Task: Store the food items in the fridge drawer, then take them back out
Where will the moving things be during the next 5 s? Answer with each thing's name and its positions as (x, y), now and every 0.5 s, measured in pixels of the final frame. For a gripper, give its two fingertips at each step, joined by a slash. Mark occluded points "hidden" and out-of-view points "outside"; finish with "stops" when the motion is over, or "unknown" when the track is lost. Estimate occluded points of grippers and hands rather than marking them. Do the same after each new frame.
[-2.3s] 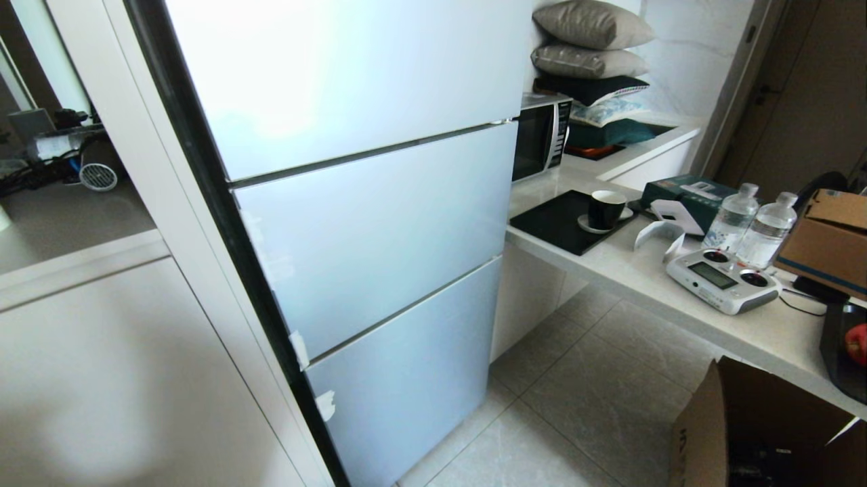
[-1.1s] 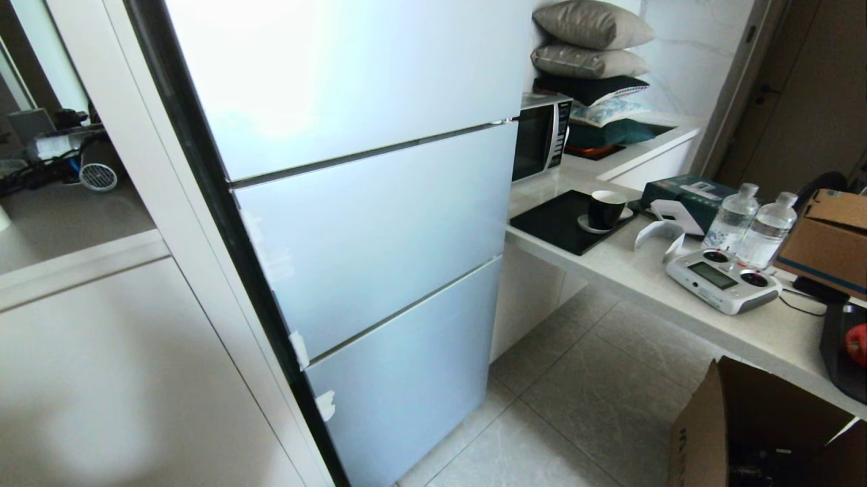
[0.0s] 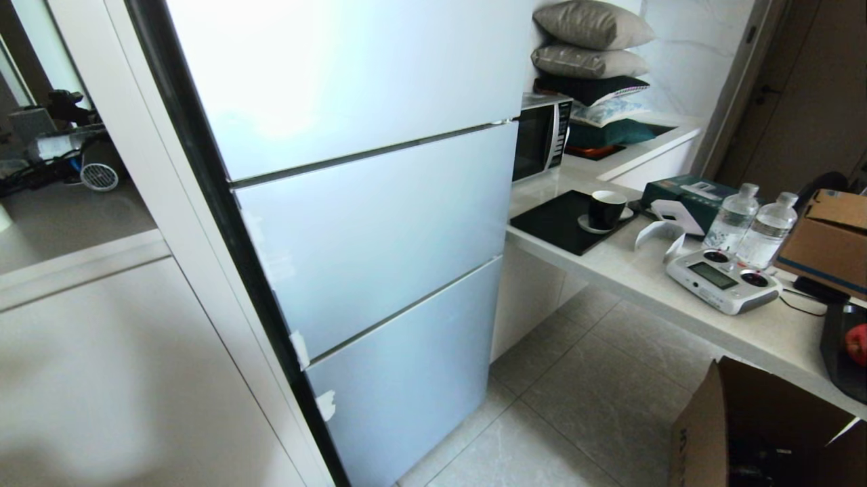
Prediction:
left gripper: outside outside (174, 258)/(171, 253) (190, 246)/(188, 240) (199, 233)/(196, 227) (231, 230)/(228, 225) (241, 235)/(238, 231) (251, 244)/(249, 239) (256, 251)/(254, 246) (245, 245)/(243, 239) (243, 237)/(240, 232)

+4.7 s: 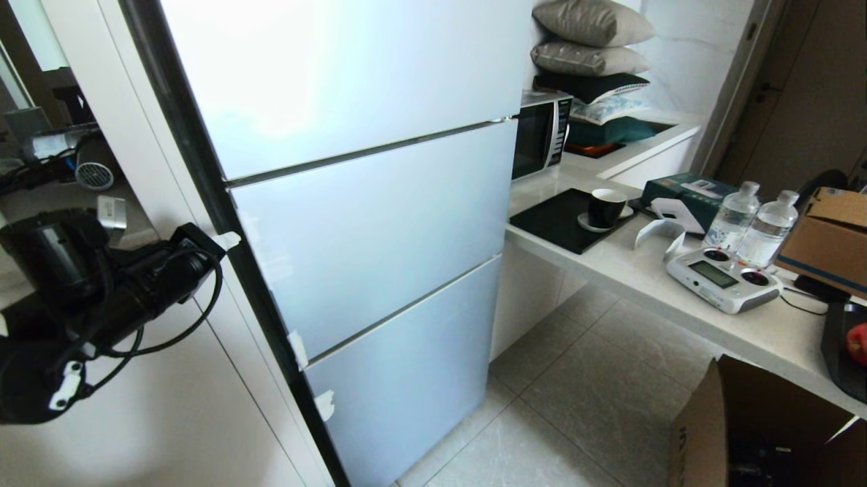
silver fridge compartment door: (383, 227) (383, 227) (385, 229) (388, 232) (393, 238) (398, 245) (404, 249) (423, 258) (490, 271) (598, 277) (642, 254)
left gripper: (240, 241)/(237, 235) (244, 235)/(242, 230) (253, 240)/(250, 234) (263, 251)/(260, 246) (280, 271)/(277, 265) (297, 288)/(295, 282) (314, 303)/(311, 297) (310, 306)/(306, 300) (252, 283)/(247, 275) (158, 237)/(152, 227) outside

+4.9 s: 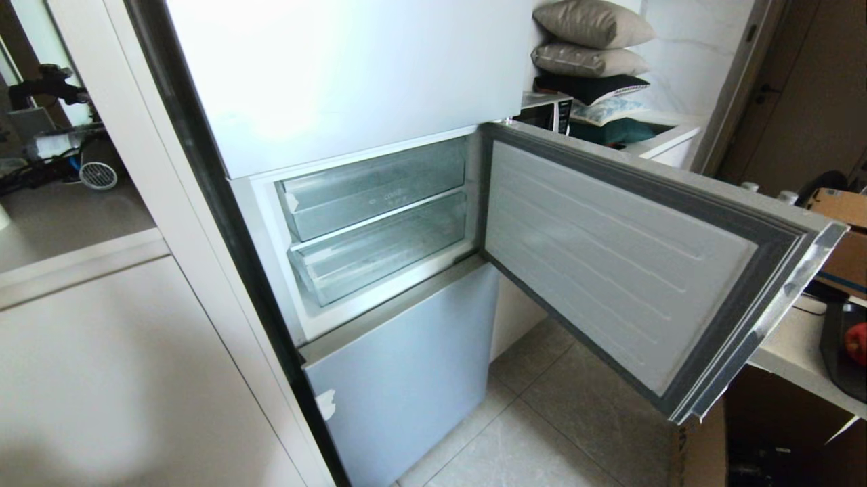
silver fridge compartment door: (639, 260) (651, 238) (652, 240) (651, 242) (650, 243) (650, 243) (650, 243) (722, 261) (805, 280) (851, 327) (857, 342)
clear plastic fridge drawer: (385, 248) (385, 248) (385, 248) (385, 248) (385, 248) (385, 248) (385, 248) (468, 250) (564, 252) (687, 273) (719, 280)

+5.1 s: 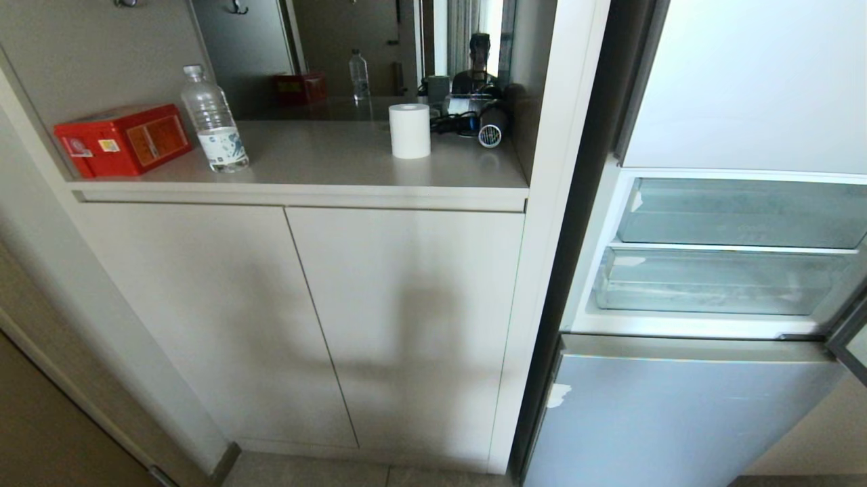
right gripper: outside outside (684, 346)/(726, 343) (622, 311)/(671, 312) (612, 292)/(665, 289) (611, 287)/(664, 285) (610, 273)/(664, 272) (606, 281)/(659, 279) (602, 286)/(654, 284) (597, 279)/(649, 277) (597, 277)/(649, 277)

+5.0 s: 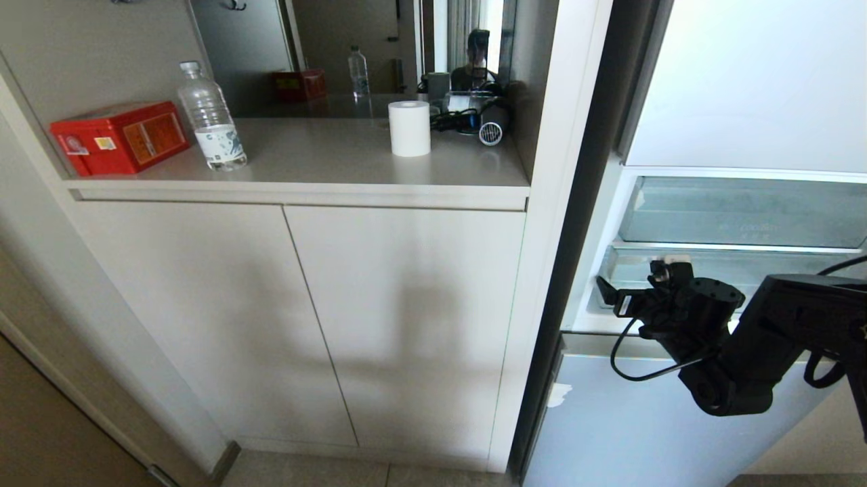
right gripper: (597, 277)/(649, 277) (599, 274)/(650, 274) (601, 269)/(652, 270) (606, 272)/(656, 272) (609, 272)/(661, 273) (605, 272)/(656, 273) (599, 271)/(645, 271) (604, 271)/(629, 271) (612, 273)/(617, 273) (621, 291)/(627, 291) (641, 299)/(646, 299)

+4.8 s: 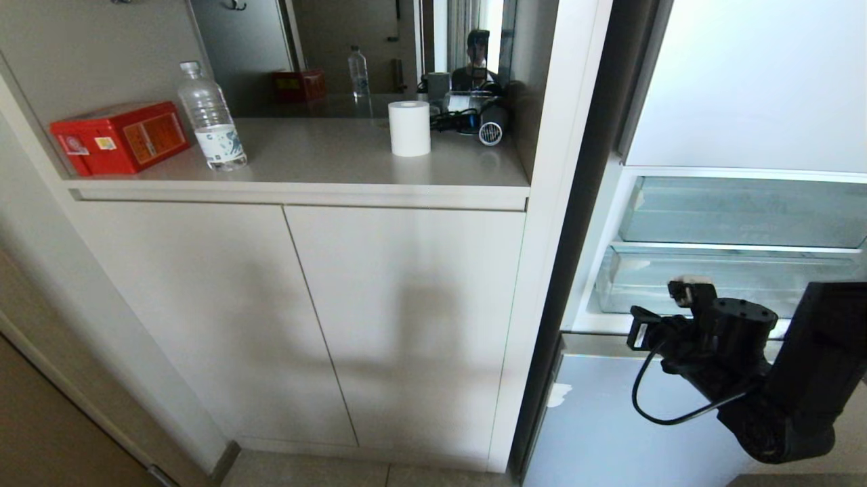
right gripper: (633, 308)/(638, 308) (652, 285)/(658, 285) (672, 262)/(678, 262) (691, 249)/(696, 249) (691, 246)/(696, 246) (683, 246)/(689, 246) (684, 247)/(689, 247) (687, 251)/(693, 251) (666, 264)/(672, 263) (620, 278)/(628, 278) (601, 284)/(642, 284)

